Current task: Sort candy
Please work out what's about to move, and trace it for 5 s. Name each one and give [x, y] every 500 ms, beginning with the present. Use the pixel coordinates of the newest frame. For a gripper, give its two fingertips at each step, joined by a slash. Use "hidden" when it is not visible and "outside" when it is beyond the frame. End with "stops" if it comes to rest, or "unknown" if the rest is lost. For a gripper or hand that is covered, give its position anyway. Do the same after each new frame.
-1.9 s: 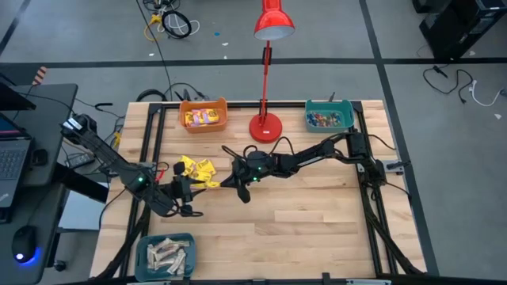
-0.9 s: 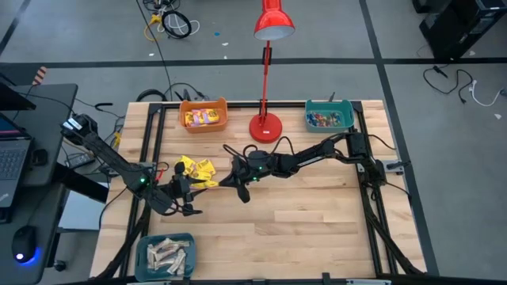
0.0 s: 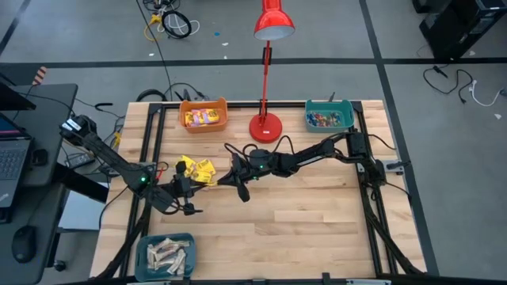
yellow candy packet: [204, 184] [208, 179] [203, 149] [203, 126] [205, 115] [209, 115] stops
robot's left gripper: [208, 184]/[208, 184] [209, 184]/[209, 184] [204, 158]/[204, 158] [196, 125]/[196, 125] [207, 113]/[207, 113] [208, 111]/[208, 111] [208, 115]/[208, 115] [207, 115]/[209, 115] [210, 114]/[213, 114] [206, 122]/[209, 124] [195, 160]/[196, 164]
robot's right gripper: [217, 183]/[217, 182] [224, 177]/[224, 177] [243, 168]/[243, 168] [254, 170]/[254, 170] [271, 164]/[271, 164] [273, 169]/[273, 169] [273, 168]/[273, 168] [273, 168]/[273, 168] [273, 168]/[273, 168] [264, 170]/[264, 170] [258, 162]/[258, 162]

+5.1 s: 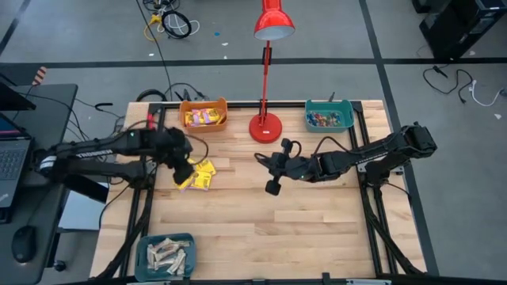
yellow candy packet: [183, 179] [183, 179] [183, 179] [183, 179] [183, 179] [183, 179] [189, 177] [195, 175] [219, 165] [224, 149] [228, 166]
robot's left gripper: [193, 166]/[195, 170] [180, 172]/[183, 175] [177, 167]/[181, 171] [174, 172]/[180, 177] [175, 174]/[181, 179] [177, 175]/[181, 178] [184, 176]/[184, 176] [195, 171]/[195, 171] [219, 160]/[219, 160] [220, 143]/[220, 143] [228, 163]/[228, 163]
robot's right gripper: [258, 161]/[258, 161] [258, 157]/[259, 157] [258, 157]/[258, 157] [258, 157]/[258, 157] [258, 157]/[258, 157] [258, 157]/[258, 157] [258, 157]/[258, 157] [258, 158]/[258, 158] [249, 162]/[249, 160] [247, 158]/[250, 149] [244, 176]/[246, 167]

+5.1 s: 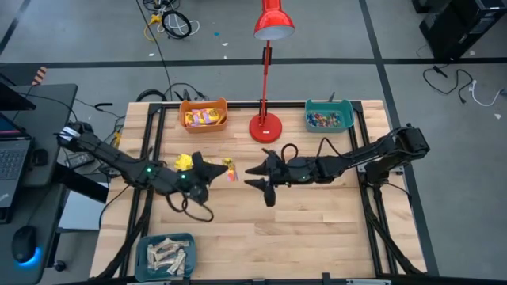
yellow candy packet: [229, 169] [230, 177] [230, 173] [231, 163] [232, 161] [233, 160] [235, 162] [251, 153] [247, 161] [243, 170] [240, 172]
robot's left gripper: [228, 167]/[228, 167] [227, 177]/[227, 177] [227, 176]/[227, 176] [226, 156]/[226, 156] [229, 157]/[229, 157] [228, 155]/[228, 155] [210, 139]/[215, 144] [228, 178]/[229, 183] [229, 183]/[229, 185] [226, 178]/[226, 180] [228, 170]/[227, 174]
robot's right gripper: [244, 181]/[246, 173] [248, 180]/[247, 172] [250, 178]/[248, 172] [250, 179]/[253, 168] [236, 167]/[240, 157] [238, 162]/[238, 161] [241, 163]/[241, 163] [256, 155]/[256, 155] [260, 177]/[260, 177] [249, 176]/[249, 176] [247, 171]/[247, 172]

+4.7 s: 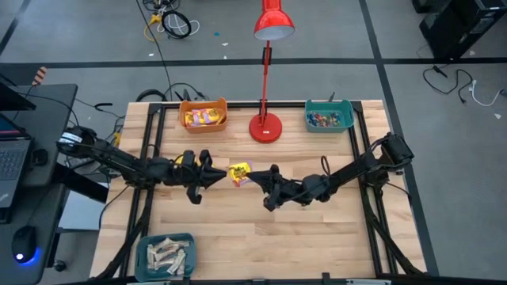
yellow candy packet: [241, 173] [239, 171] [238, 168] [237, 166] [236, 163] [236, 161] [237, 158] [230, 148] [215, 121] [208, 114] [202, 114]
robot's left gripper: [226, 174]/[226, 176] [229, 168]/[227, 174] [229, 164]/[229, 169] [230, 164]/[229, 170] [230, 159]/[230, 164] [231, 158]/[231, 163] [231, 160]/[231, 161] [224, 155]/[224, 155] [214, 127]/[214, 127] [201, 108]/[201, 108] [202, 108]/[202, 108]
robot's right gripper: [247, 174]/[247, 174] [246, 171]/[246, 171] [244, 169]/[244, 169] [243, 164]/[243, 164] [243, 162]/[243, 162] [243, 161]/[243, 161] [244, 158]/[244, 158] [261, 137]/[261, 137] [266, 132]/[266, 132] [275, 126]/[275, 126] [275, 126]/[275, 126]

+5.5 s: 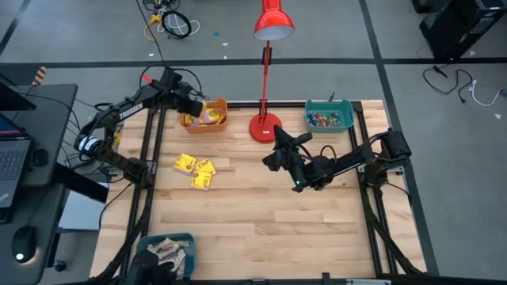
robot's left gripper: [198, 109]/[198, 109] [190, 111]/[192, 112] [185, 111]/[187, 112] [201, 123]/[201, 125] [193, 156]/[193, 159] [188, 170]/[188, 173] [188, 177]/[188, 177] [181, 156]/[181, 156] stops
robot's right gripper: [275, 126]/[275, 126] [275, 126]/[275, 126] [272, 127]/[272, 127] [243, 146]/[243, 146] [228, 159]/[228, 159] [223, 162]/[223, 162] [205, 171]/[205, 171] [198, 185]/[198, 185] [205, 184]/[205, 181] stops

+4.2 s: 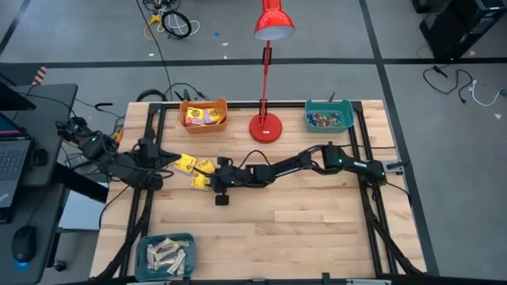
robot's left gripper: [182, 157]/[182, 157] [183, 156]/[183, 157] [184, 158]/[184, 158] [190, 164]/[190, 164] [193, 176]/[193, 179] [194, 176]/[193, 187] [195, 169]/[196, 181] [195, 175]/[196, 176] [192, 173]/[192, 173] [198, 175]/[198, 175] [199, 171]/[199, 171]
robot's right gripper: [205, 185]/[205, 179] [206, 188]/[207, 179] [207, 183]/[208, 182] [207, 181]/[207, 181] [212, 184]/[212, 184] [213, 185]/[213, 185] [209, 174]/[209, 174] [209, 173]/[209, 172] [209, 169]/[209, 167] [207, 173]/[206, 165] [210, 175]/[207, 164]

